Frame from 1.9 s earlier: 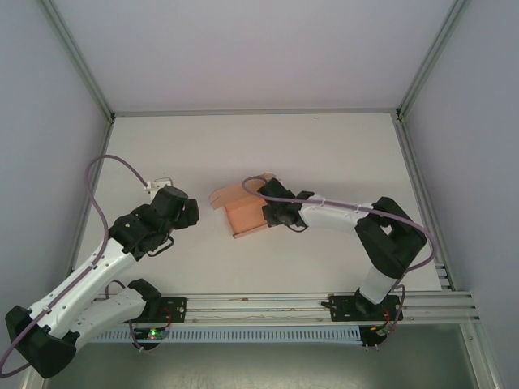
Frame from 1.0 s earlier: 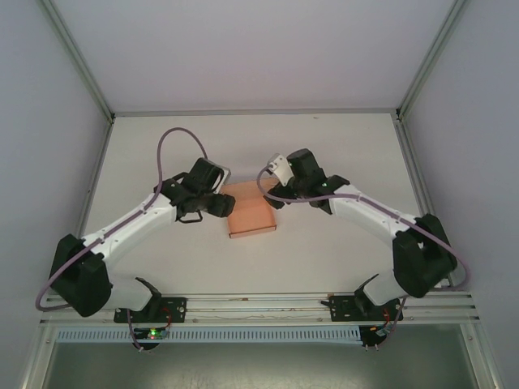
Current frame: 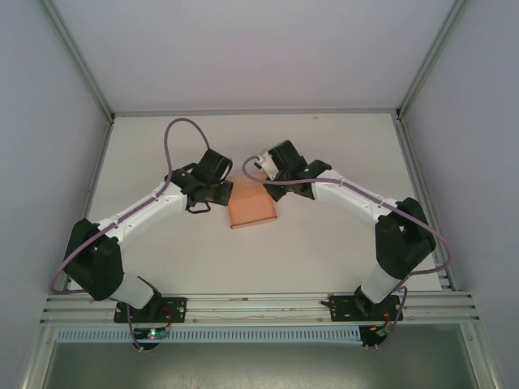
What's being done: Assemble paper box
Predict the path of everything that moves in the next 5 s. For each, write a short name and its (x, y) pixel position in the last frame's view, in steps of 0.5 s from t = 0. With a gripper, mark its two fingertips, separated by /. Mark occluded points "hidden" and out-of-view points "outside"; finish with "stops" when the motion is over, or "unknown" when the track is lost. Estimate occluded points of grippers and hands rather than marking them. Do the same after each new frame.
salmon cardboard box: (251, 200) (248, 194) (249, 203) (250, 211) (248, 217) (247, 221) (248, 219) (249, 216) (247, 218) (244, 224) (246, 222)
robot's left gripper: (223, 188)/(224, 188) (225, 184)/(225, 184) (229, 188)/(229, 188) (223, 206)/(240, 204) (208, 198)/(236, 193) (208, 215)/(231, 208) (217, 219)/(232, 214) (225, 218)/(235, 214) (227, 217)/(231, 215) (222, 222)/(223, 221) (220, 220)/(221, 219)
robot's right gripper: (269, 180)/(269, 179) (261, 175)/(261, 175) (265, 185)/(266, 185) (271, 198)/(272, 198) (269, 204)/(270, 204) (266, 212)/(269, 211) (266, 223)/(278, 218) (279, 222)/(305, 214) (268, 197)/(290, 196) (255, 206)/(271, 208) (253, 215)/(269, 217)

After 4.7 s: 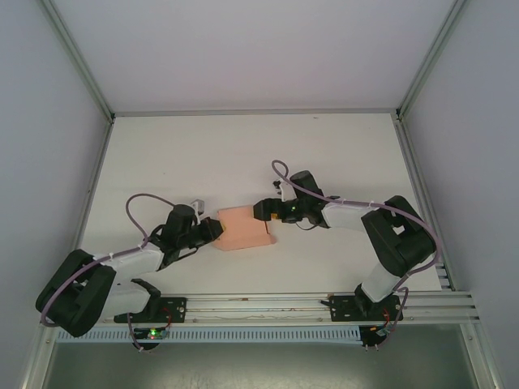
salmon cardboard box: (242, 228) (248, 218) (253, 209) (264, 204) (275, 205) (277, 208) (274, 208) (272, 213) (270, 223) (269, 228) (268, 229)
robot's left gripper: (222, 224)/(224, 223) (218, 219)/(218, 219) (212, 211)/(221, 207) (234, 193)/(257, 208) (255, 201)/(269, 229) (251, 193)/(264, 223) (256, 201)/(263, 218) (256, 206)/(261, 219) (256, 221)/(258, 234) stops
robot's right gripper: (252, 211)/(269, 212) (248, 214)/(261, 214) (248, 206)/(254, 206) (280, 192)/(287, 197) (283, 198)/(288, 207) (280, 198)/(284, 209) (279, 196)/(283, 207) (286, 183)/(296, 204) (300, 180)/(322, 173) (292, 206)/(304, 200) (290, 207)/(301, 201)

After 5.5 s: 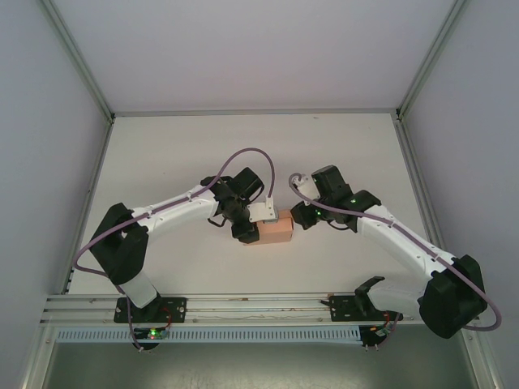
robot's left gripper: (255, 223)/(258, 235) (255, 223)/(258, 236) (255, 223)/(258, 236) (255, 218)/(261, 237) (255, 219)/(261, 237) (256, 219)/(261, 236) (256, 214)/(265, 236) (237, 202)/(254, 223) (243, 216)/(246, 218) (244, 217)/(245, 217) (242, 216)/(242, 216)

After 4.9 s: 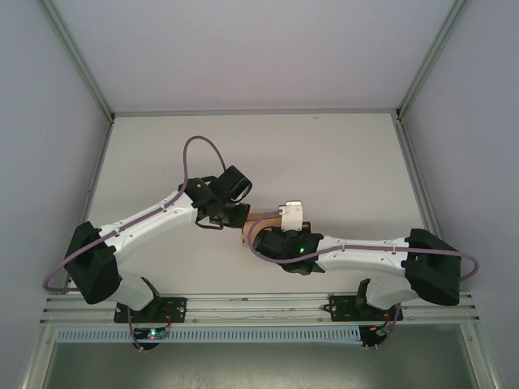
robot's left gripper: (242, 217)/(242, 217) (240, 218)/(240, 218) (238, 215)/(238, 215) (239, 221)/(239, 221) (240, 222)/(240, 222) (240, 222)/(240, 222) (228, 225)/(244, 229) (234, 230)/(262, 244) (234, 231)/(255, 236) (244, 232)/(257, 233) (243, 223)/(254, 221)
robot's right gripper: (288, 217)/(289, 217) (286, 217)/(286, 217) (284, 216)/(284, 216) (284, 218)/(284, 218) (278, 216)/(294, 215) (278, 205)/(297, 204) (277, 211)/(292, 211) (279, 212)/(290, 213) (279, 211)/(289, 213) (287, 208)/(291, 208) (292, 208)/(294, 209)

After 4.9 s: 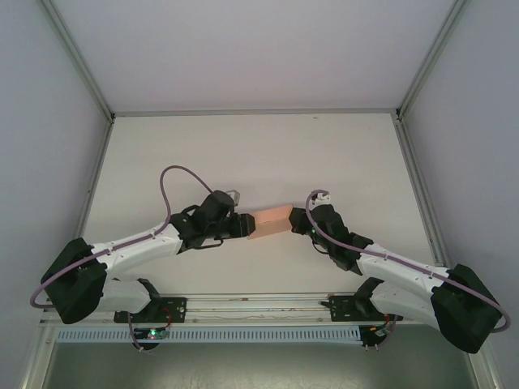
robot's left gripper: (244, 223)/(254, 222) (231, 221)/(247, 217) (229, 218)/(242, 214) (226, 220)/(239, 216) (240, 215)/(246, 213) (244, 214)/(244, 214) (232, 213)/(246, 213) (222, 200)/(247, 200) (230, 211)/(252, 211) (237, 215)/(253, 215) (237, 213)/(255, 215)
robot's right gripper: (292, 209)/(294, 209) (290, 206)/(291, 206) (290, 206)/(290, 206) (290, 206)/(290, 206) (290, 206)/(290, 206) (292, 205)/(292, 205) (290, 205)/(295, 206) (288, 196)/(301, 197) (297, 198)/(309, 199) (295, 199)/(304, 200) (284, 194)/(308, 185)

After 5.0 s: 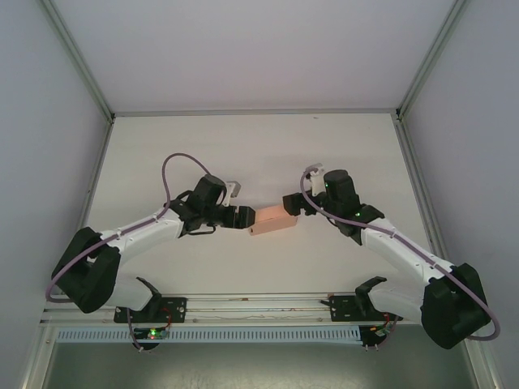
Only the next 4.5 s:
robot's left gripper: (237, 213)/(255, 215) (237, 203)/(260, 206) (214, 212)/(240, 214) (211, 218)/(237, 219) (209, 219)/(234, 220) (204, 219)/(230, 219) (232, 235)/(251, 239) (265, 236)/(278, 240) (261, 234)/(276, 237) (256, 230)/(271, 231)
robot's right gripper: (285, 194)/(309, 186) (275, 211)/(284, 184) (269, 211)/(272, 185) (273, 215)/(273, 191) (271, 229)/(271, 209) (268, 221)/(271, 200) (270, 186)/(283, 169) (254, 183)/(263, 179) (254, 188)/(262, 185) (257, 190)/(264, 188)

